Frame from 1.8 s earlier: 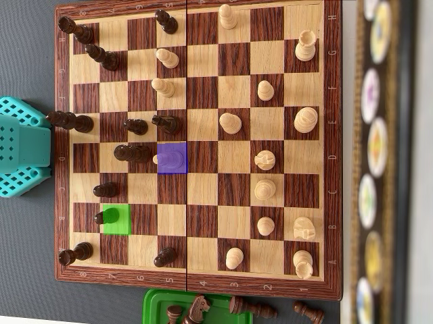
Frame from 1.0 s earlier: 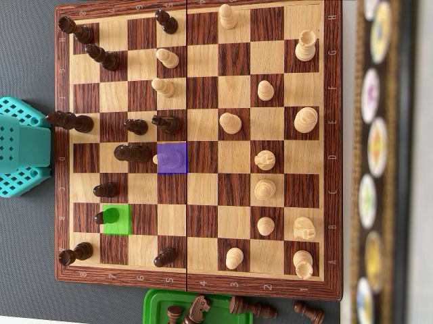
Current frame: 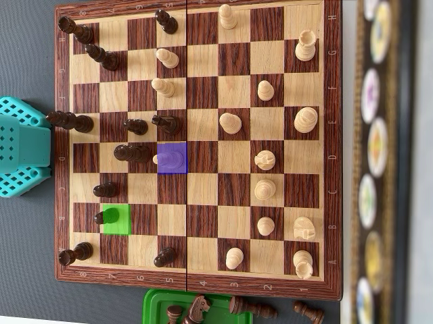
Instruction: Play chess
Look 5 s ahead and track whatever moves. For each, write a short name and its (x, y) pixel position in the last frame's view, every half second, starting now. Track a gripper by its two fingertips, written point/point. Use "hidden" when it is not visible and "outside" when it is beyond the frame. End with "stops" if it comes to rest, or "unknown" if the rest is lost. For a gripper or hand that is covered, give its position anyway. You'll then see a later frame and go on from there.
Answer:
gripper: outside outside (49, 188)/(46, 199) (68, 186)/(67, 195) (87, 209)/(84, 218) (86, 206)/(84, 213) (98, 209)/(93, 224) (110, 211)/(106, 225) (110, 208)/(105, 222) (114, 211)/(111, 221) (114, 211)/(112, 221)

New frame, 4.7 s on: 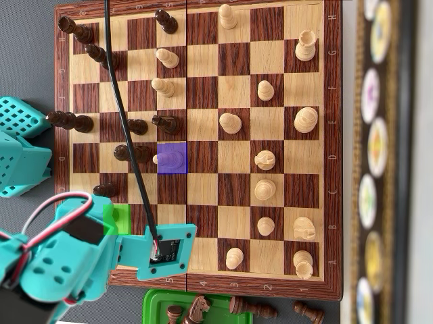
dark brown pawn: (106, 217) hidden (117, 228) (122, 272) (154, 294) (197, 305) (198, 307) hidden (214, 311) (217, 312) (219, 313)
gripper: (114, 211)/(111, 221) (114, 212)/(114, 213) (126, 227)/(125, 228) (129, 279)/(129, 281) (163, 301)/(163, 302) (207, 318)/(206, 320) outside (206, 319)/(206, 319) (164, 299)/(164, 299) (147, 172)/(147, 172) (152, 151)/(152, 163)

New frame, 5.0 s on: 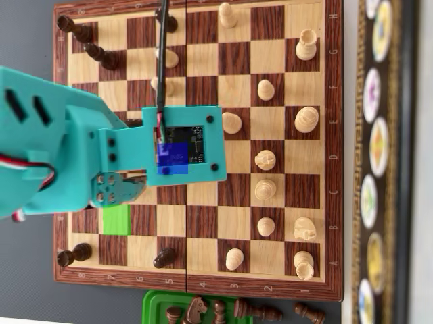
white bishop: hidden hidden hidden hidden hidden hidden hidden (125, 246) (101, 233) (105, 223) (106, 218)
gripper: (152, 151)/(152, 163) (163, 153)/(163, 164) (171, 153)/(171, 164) (174, 154)/(175, 164) (174, 154)/(174, 156) (175, 154)/(175, 155) (169, 176)/(169, 178) (141, 241)/(141, 242) (99, 235)/(99, 237) (94, 213)/(94, 215) (103, 218)/(103, 219)

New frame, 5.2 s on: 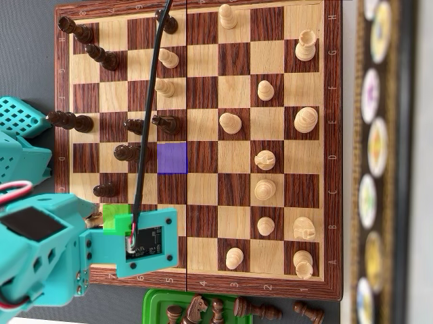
gripper: (102, 217)/(102, 218) (105, 218)/(105, 220) (104, 217)/(104, 219) (111, 222)/(111, 224) (105, 219)/(105, 221) (105, 219)/(106, 222) (106, 219)/(107, 226) (106, 219)/(107, 229) (104, 223)/(104, 223) (103, 223)/(103, 224) (97, 223)/(97, 224)

